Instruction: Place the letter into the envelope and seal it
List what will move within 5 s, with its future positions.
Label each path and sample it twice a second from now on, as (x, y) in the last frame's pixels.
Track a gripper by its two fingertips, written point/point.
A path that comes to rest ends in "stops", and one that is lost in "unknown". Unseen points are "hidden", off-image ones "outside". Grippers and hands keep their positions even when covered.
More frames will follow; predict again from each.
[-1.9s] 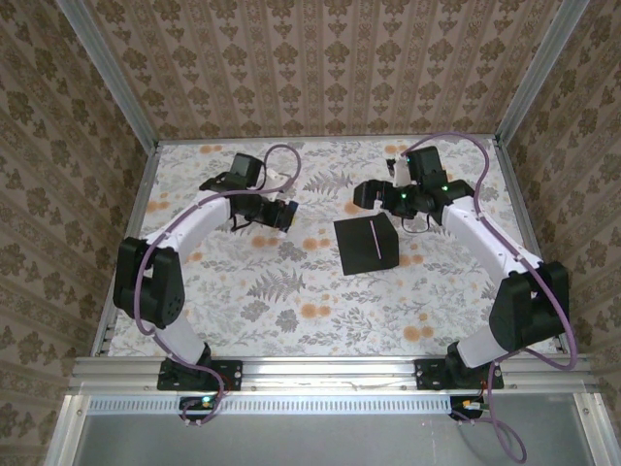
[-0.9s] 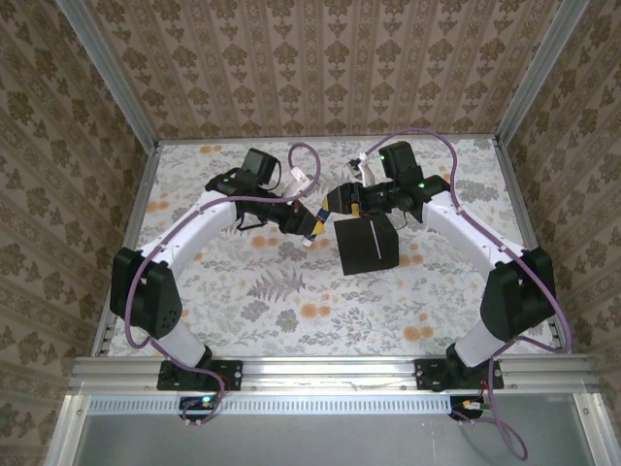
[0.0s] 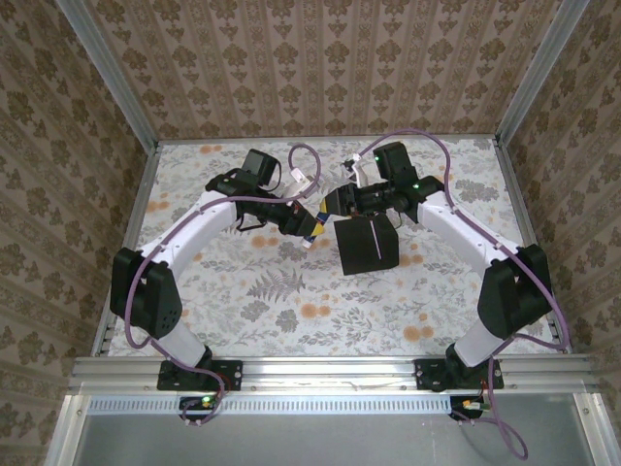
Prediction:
blue glue cap: (324, 214) (324, 214) (328, 209) (332, 204) (334, 201) hidden hidden hidden hidden hidden hidden
robot's right gripper: (321, 209)/(328, 211) (320, 209)/(325, 210) (322, 207)/(325, 209) (325, 203)/(328, 204) (339, 192)/(342, 194) (384, 197)/(389, 199) (411, 224)/(417, 226) (416, 235)/(422, 237) (411, 239)/(418, 241) (407, 243)/(416, 246) (406, 243)/(419, 247)

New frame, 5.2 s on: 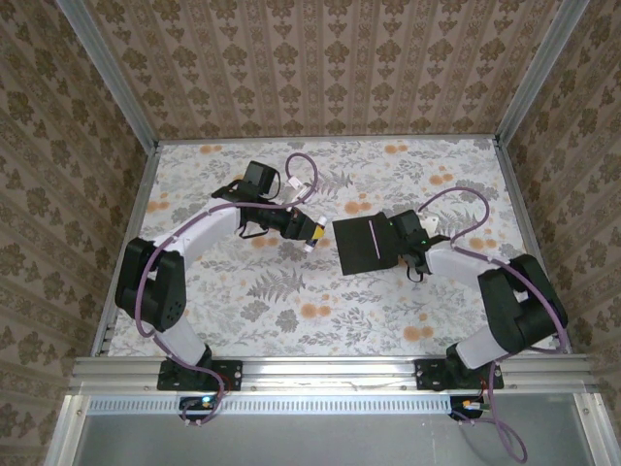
glue stick: (315, 234) (309, 221) (305, 209) (305, 201) (306, 193) (306, 191) (307, 190) (307, 188) (307, 187) (313, 181) (321, 171)
robot's left gripper: (319, 231)/(321, 233) (316, 224)/(319, 225) (303, 211)/(309, 212) (307, 202)/(311, 203) (306, 189)/(309, 189) (304, 186)/(307, 185) (307, 189)/(310, 188) (307, 187)/(310, 186) (306, 186)/(310, 185) (314, 177)/(317, 177) (325, 167)/(326, 168)
robot's right gripper: (408, 242)/(423, 247) (409, 215)/(437, 228) (360, 191)/(384, 201) (326, 213)/(337, 217) (314, 217)/(325, 218) (306, 212)/(323, 209) (301, 210)/(316, 207) (304, 209)/(312, 207) (305, 207)/(310, 206) (313, 199)/(315, 198) (321, 193)/(321, 192)

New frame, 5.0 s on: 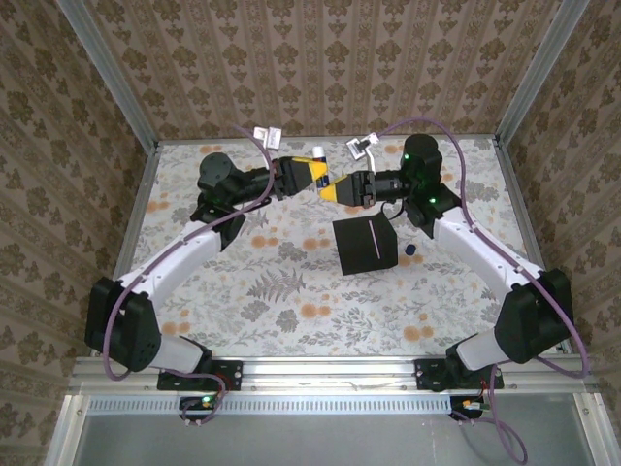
glue stick: (321, 171) (317, 176) (313, 181) (310, 185) (310, 184) (310, 183) (318, 176) (325, 163) (326, 165) (316, 176) (311, 182)
robot's left gripper: (325, 167)/(326, 168) (315, 165)/(316, 165) (308, 179)/(312, 177) (307, 183)/(312, 181) (309, 182)/(313, 181) (309, 181)/(313, 179) (319, 172)/(322, 171) (329, 160)/(329, 161) (332, 162)/(332, 164) (310, 176)/(315, 175) (309, 181)/(314, 179)
robot's right gripper: (321, 193)/(321, 193) (323, 189)/(329, 186) (309, 204)/(329, 197) (310, 210)/(327, 204) (309, 205)/(320, 201) (311, 202)/(317, 200) (319, 194)/(322, 193) (326, 188)/(325, 187) (328, 185)/(330, 182) (312, 203)/(330, 197) (308, 211)/(328, 204)

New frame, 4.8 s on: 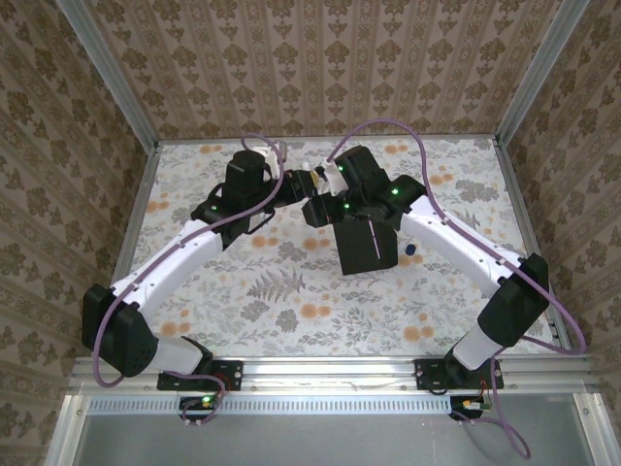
glue stick: (310, 183) (311, 180) (315, 179) (326, 174) (331, 168) (324, 173) (317, 178) (312, 181) (314, 180) (317, 178) (320, 175)
robot's left gripper: (309, 181)/(314, 180) (311, 179)/(315, 178) (314, 177)/(318, 175) (325, 169)/(328, 168) (335, 164)/(336, 166) (323, 161)/(324, 162) (309, 174)/(313, 173) (310, 180)/(315, 179) (312, 175)/(317, 175) (317, 175)/(320, 175) (327, 166)/(328, 167)
robot's right gripper: (308, 213)/(327, 206) (307, 206)/(324, 200) (312, 201)/(319, 198) (322, 194)/(326, 193) (329, 194)/(329, 192) (339, 185)/(343, 180) (326, 203)/(348, 197) (313, 206)/(335, 198) (307, 199)/(323, 194) (311, 198)/(317, 196) (321, 190)/(324, 189)

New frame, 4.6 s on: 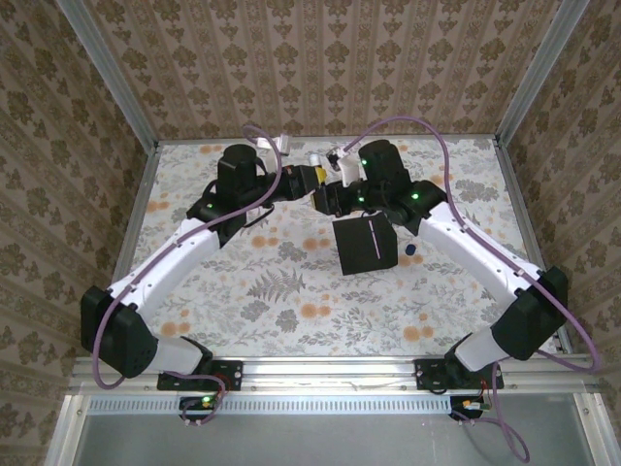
glue stick: (317, 178) (321, 175) (325, 172) (322, 168) (296, 162) (291, 165) (292, 166) stops
robot's left gripper: (318, 175)/(322, 174) (328, 163)/(329, 164) (337, 161)/(335, 164) (324, 162)/(323, 163) (293, 157)/(294, 156) (292, 164)/(294, 163) stops
robot's right gripper: (313, 198)/(319, 195) (322, 188)/(324, 186) (330, 188)/(330, 186) (344, 184)/(346, 175) (346, 175)/(356, 180) (327, 167)/(337, 179) (313, 165)/(320, 177) (304, 167)/(311, 177) (301, 169)/(306, 177) stops

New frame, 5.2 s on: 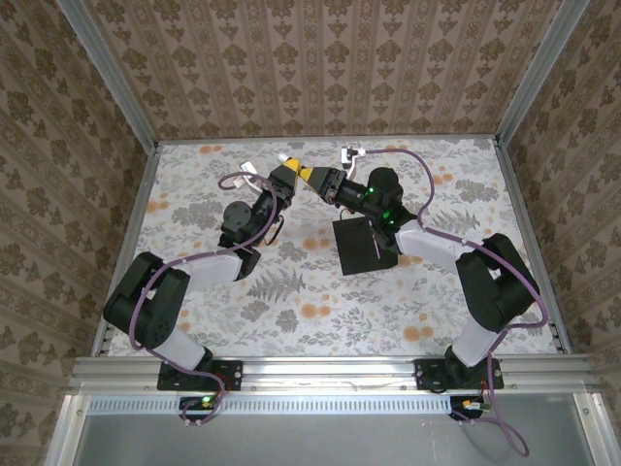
glue stick: (296, 166) (302, 164) (307, 163) (318, 164) (332, 166) (361, 179) (379, 199) (378, 211) (377, 222) (377, 231) (377, 239)
robot's left gripper: (297, 166)/(297, 163) (297, 169)/(298, 165) (300, 173)/(302, 167) (297, 175)/(300, 168) (289, 178)/(297, 171) (287, 188)/(300, 186) (315, 204)/(323, 205) (337, 213)/(338, 213) (340, 221)/(340, 221) (337, 225)/(338, 225) (337, 225)/(338, 226)
robot's right gripper: (302, 173)/(304, 176) (304, 174)/(306, 177) (312, 170)/(314, 173) (319, 169)/(321, 172) (338, 172)/(342, 175) (366, 184)/(372, 185) (378, 200)/(385, 201) (380, 211)/(387, 212) (380, 223)/(387, 224) (380, 229)/(387, 229) (380, 239)/(387, 240)

